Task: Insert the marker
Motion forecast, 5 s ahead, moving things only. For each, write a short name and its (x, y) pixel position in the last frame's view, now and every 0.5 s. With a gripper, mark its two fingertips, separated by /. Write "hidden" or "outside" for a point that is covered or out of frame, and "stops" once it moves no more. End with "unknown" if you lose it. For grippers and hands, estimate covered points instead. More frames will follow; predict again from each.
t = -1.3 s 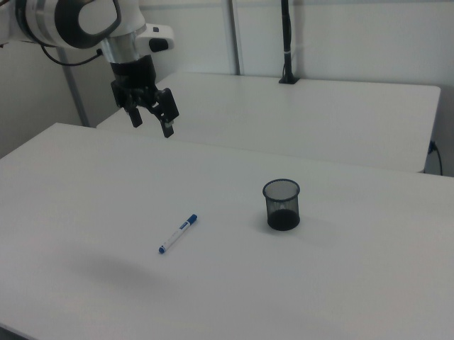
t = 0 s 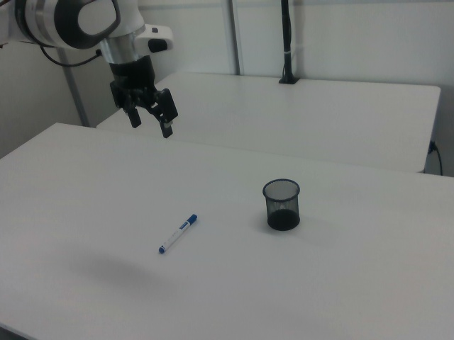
blue and white marker: (178, 234) (178, 234) (178, 234) (178, 234) (178, 234) (178, 233) (180, 227) (206, 187) (252, 155) (271, 157) (288, 160)
gripper: (168, 135)/(140, 126) (168, 135)/(140, 126) (179, 149)/(147, 144) (189, 176)/(161, 173) (195, 206)/(170, 203) (198, 219)/(180, 215) (197, 217)/(192, 216) (225, 175)/(221, 173) (270, 133)/(265, 131) (298, 136)/(293, 134) (304, 136)/(298, 134)

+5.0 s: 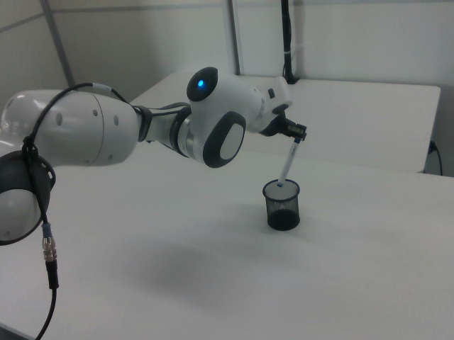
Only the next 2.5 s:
blue and white marker: (289, 160) (287, 174) (285, 188) (284, 198) stops
gripper: (304, 136)/(298, 135) (297, 152)/(292, 151) (299, 160)/(285, 158) (293, 139)/(264, 133) (211, 123)/(185, 114) (164, 137)/(140, 127)

